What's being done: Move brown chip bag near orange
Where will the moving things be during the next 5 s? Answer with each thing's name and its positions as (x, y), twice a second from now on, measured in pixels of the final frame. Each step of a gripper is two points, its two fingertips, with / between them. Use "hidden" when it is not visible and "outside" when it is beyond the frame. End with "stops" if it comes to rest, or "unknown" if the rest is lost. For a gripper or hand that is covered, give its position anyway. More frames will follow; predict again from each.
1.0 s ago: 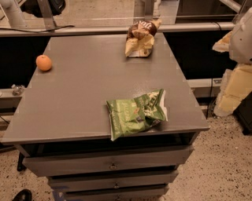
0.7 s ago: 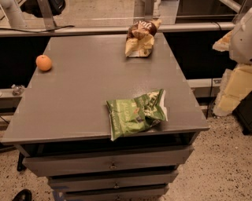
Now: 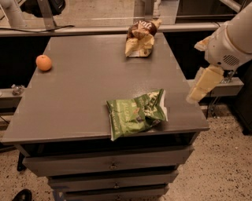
brown chip bag: (141, 39) (141, 39) (141, 39) (141, 39) (141, 38) (141, 37) (139, 36) (138, 37) (135, 38) (118, 40) (105, 44)
robot gripper: (190, 100)/(195, 47) (172, 82)/(184, 38) (158, 69)/(172, 33) (147, 59)/(161, 33) (142, 53)/(153, 34) (137, 47)/(145, 36) (138, 42)/(141, 38) (139, 41)/(141, 37) (137, 41)/(139, 37) (122, 41)/(124, 37) (109, 43)/(111, 39)

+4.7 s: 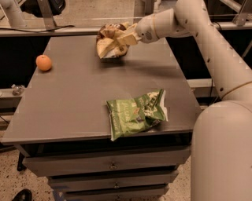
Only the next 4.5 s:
brown chip bag: (113, 41) (100, 46) (88, 50) (78, 54) (76, 57) stops
robot gripper: (117, 41)/(119, 37) (106, 45)/(107, 40) (94, 48)/(95, 43) (85, 53)/(86, 47) (85, 58)/(86, 50) (87, 61)/(88, 53) (89, 61)/(90, 53) (90, 65)/(92, 51) (96, 69)/(97, 42) (102, 70)/(101, 35)

